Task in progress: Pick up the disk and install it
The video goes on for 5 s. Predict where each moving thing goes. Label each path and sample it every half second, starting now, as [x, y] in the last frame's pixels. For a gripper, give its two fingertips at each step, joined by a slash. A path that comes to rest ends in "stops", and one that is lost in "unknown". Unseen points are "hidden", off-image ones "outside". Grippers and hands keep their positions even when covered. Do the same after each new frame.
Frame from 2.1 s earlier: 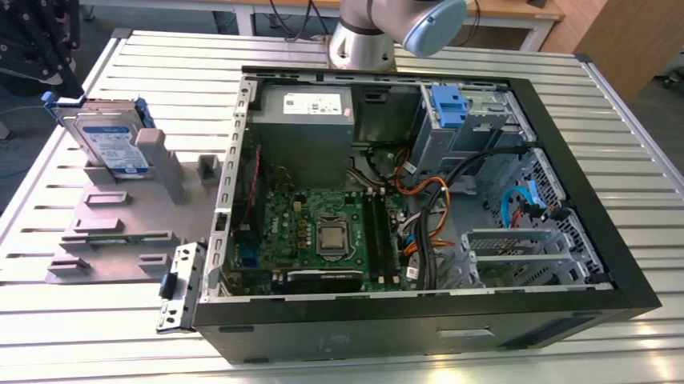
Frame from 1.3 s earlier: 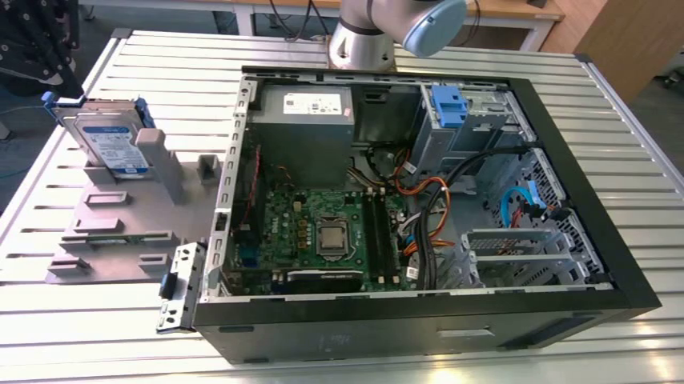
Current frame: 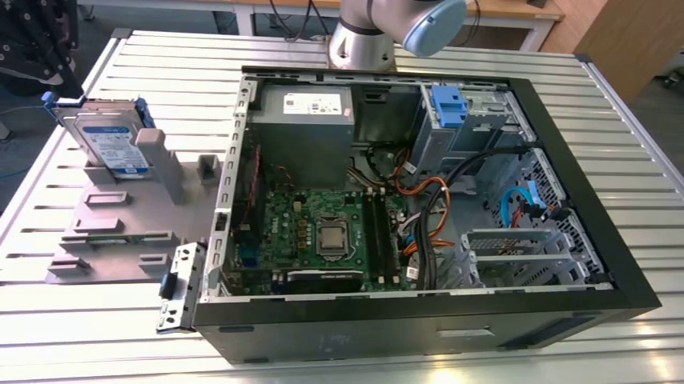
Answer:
gripper: [88, 115]/[88, 116] [88, 115]/[88, 116] [88, 115]/[88, 116] [88, 115]/[88, 116] [88, 115]/[88, 116] [88, 115]/[88, 116] [88, 115]/[88, 116] [91, 111]/[84, 121] [94, 105]/[80, 126] stops

